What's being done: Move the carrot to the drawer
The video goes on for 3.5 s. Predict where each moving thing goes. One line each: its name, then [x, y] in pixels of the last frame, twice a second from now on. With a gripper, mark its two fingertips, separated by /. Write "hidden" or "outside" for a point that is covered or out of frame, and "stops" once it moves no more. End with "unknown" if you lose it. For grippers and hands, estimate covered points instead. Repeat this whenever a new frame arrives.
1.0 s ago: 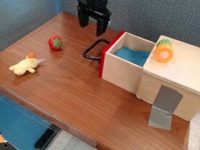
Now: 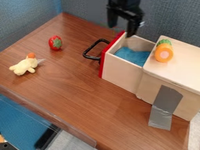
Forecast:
orange toy carrot: [164, 51] [164, 51] [164, 51] [155, 49] [145, 46] [136, 44] [126, 44] [127, 43]
black robot gripper: [112, 27]/[129, 37] [144, 28]/[163, 39] [155, 35]/[175, 48] [146, 38]/[164, 50] [137, 42]/[153, 53] [127, 46]/[143, 56] [118, 47]/[133, 56] [118, 46]/[133, 56]

